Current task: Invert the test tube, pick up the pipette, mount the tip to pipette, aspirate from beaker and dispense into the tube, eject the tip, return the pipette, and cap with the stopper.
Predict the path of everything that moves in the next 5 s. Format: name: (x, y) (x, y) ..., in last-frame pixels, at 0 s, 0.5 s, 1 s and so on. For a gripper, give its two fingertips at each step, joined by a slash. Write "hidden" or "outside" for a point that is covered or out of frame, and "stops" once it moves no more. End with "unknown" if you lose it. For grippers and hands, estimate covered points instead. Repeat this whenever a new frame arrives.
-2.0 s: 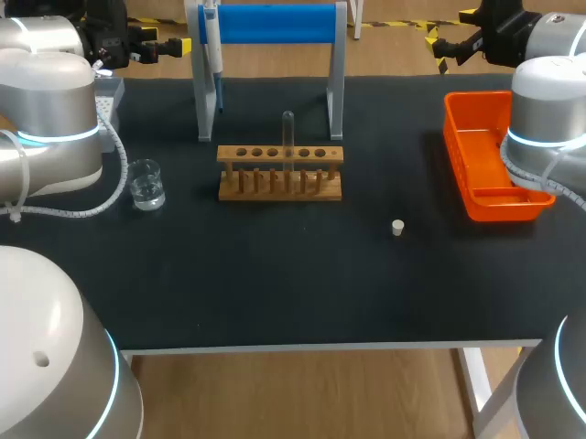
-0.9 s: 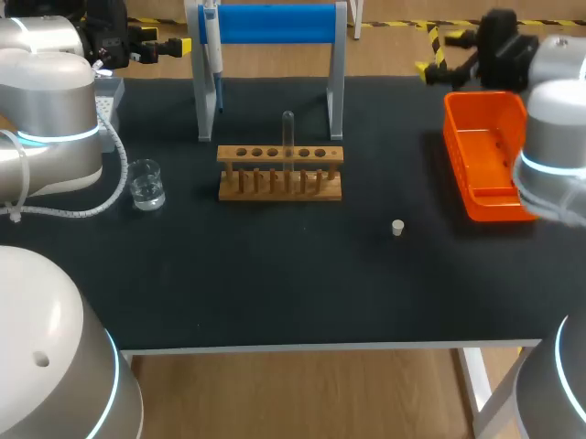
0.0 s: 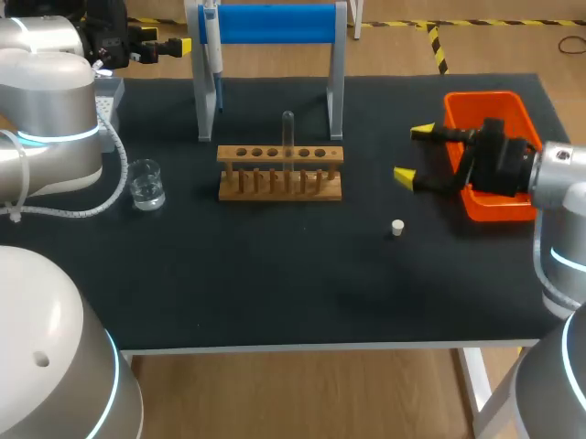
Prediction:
robot's left gripper: (158, 32)/(188, 41) (158, 32)/(188, 41) (163, 36)/(192, 48) (176, 84)/(206, 107) (183, 130)/(212, 156) (183, 143)/(212, 168) stops
robot's right gripper: (392, 168)/(407, 133) (385, 189)/(394, 151) (385, 188)/(394, 151) (385, 189)/(395, 151) (385, 188)/(395, 151) (385, 188)/(395, 151) (383, 187)/(392, 149) (358, 167)/(361, 132) (330, 155)/(328, 122) (310, 153)/(306, 121) (294, 151)/(291, 120)

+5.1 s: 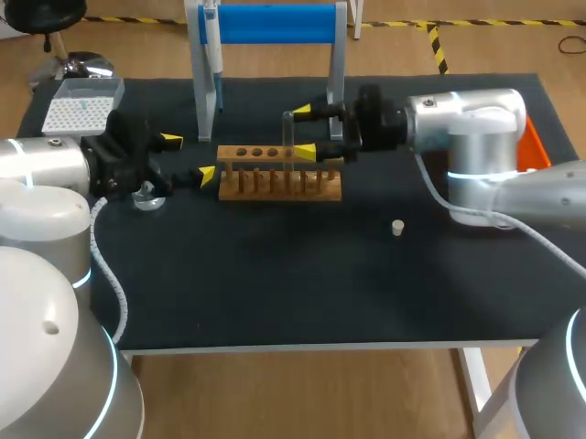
clear glass test tube: (288, 149) (288, 149) (288, 149) (288, 149) (289, 148) (289, 146) (290, 144) (289, 141) (287, 137) (287, 132) (292, 127)
robot's right gripper: (291, 150)/(288, 119) (281, 148)/(279, 120) (275, 144)/(273, 123) (274, 140)/(273, 126) (273, 135)/(273, 127) (273, 135)/(273, 128) (276, 132)/(275, 125) (276, 128)/(275, 121) (273, 124)/(272, 118) (272, 119)/(272, 113) (273, 112)/(273, 105)

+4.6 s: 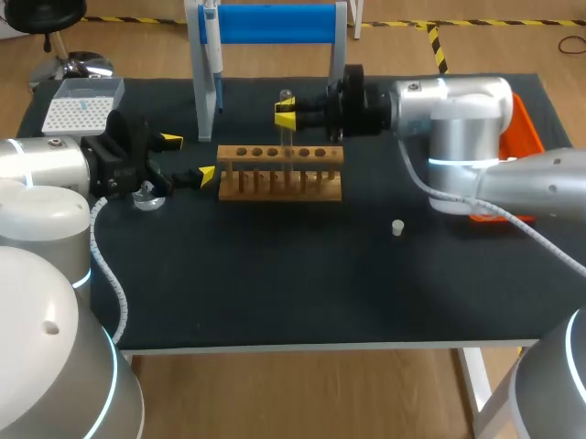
clear glass test tube: (287, 131) (294, 126) (301, 122) (307, 120) (313, 123) (318, 125) (322, 128) stops
robot's left gripper: (183, 143)/(212, 168) (183, 143)/(212, 168) (183, 143)/(212, 168) (183, 143)/(212, 168) (183, 143)/(212, 168) (183, 143)/(212, 168) (183, 143)/(212, 168) (183, 143)/(212, 168) (183, 143)/(212, 168) (183, 143)/(212, 168) (193, 135)/(220, 166)
robot's right gripper: (272, 118)/(272, 111) (273, 111)/(273, 104) (278, 101)/(278, 94) (293, 98)/(293, 91) (294, 96)/(294, 90) (304, 87)/(304, 86) (304, 100)/(304, 104) (303, 101)/(303, 110) stops

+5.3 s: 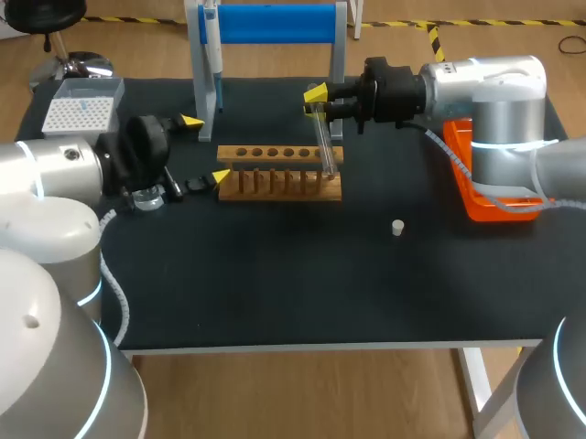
robot's left gripper: (205, 128)/(228, 170) (205, 125)/(226, 172) (236, 117)/(248, 169) (261, 116)/(264, 159) (290, 120)/(292, 158) (316, 132)/(312, 170) (335, 130)/(329, 168) (340, 135)/(336, 159) (337, 144)/(336, 152) stops
robot's right gripper: (301, 100)/(301, 109) (301, 100)/(301, 109) (301, 100)/(301, 109) (301, 100)/(301, 109) (301, 100)/(301, 109) (301, 100)/(301, 109) (301, 100)/(301, 109) (301, 100)/(301, 109) (301, 99)/(301, 108) (301, 93)/(301, 115) (302, 84)/(301, 123)

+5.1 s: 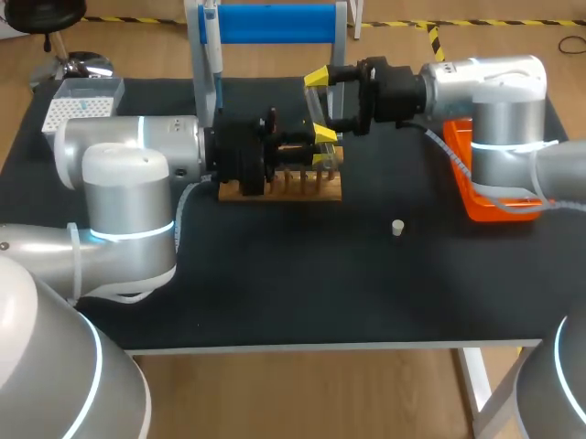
robot's right gripper: (302, 84)/(301, 123) (339, 97)/(335, 124) (365, 132)/(366, 141) (364, 136)/(367, 143) (352, 150)/(360, 138) (335, 165)/(347, 143) (319, 171)/(335, 146) (314, 176)/(331, 149) (312, 180)/(330, 152) stops

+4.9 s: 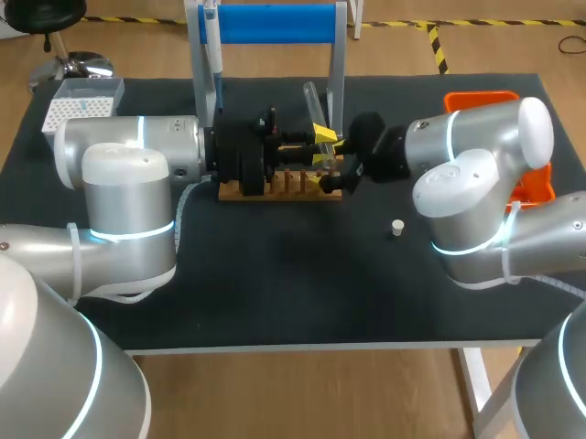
clear glass test tube: (320, 129) (320, 129) (317, 126) (311, 117) (307, 111) (303, 111) (303, 111) (303, 111) (303, 111) (301, 109) (296, 114)
robot's left gripper: (337, 141)/(335, 150) (337, 141)/(335, 150) (335, 140)/(333, 149) (322, 116)/(321, 127) (327, 103)/(327, 114) (320, 92)/(321, 101) (312, 82)/(315, 90) (313, 82)/(316, 89) (313, 82)/(316, 89) (310, 80)/(313, 88) (304, 83)/(307, 90)

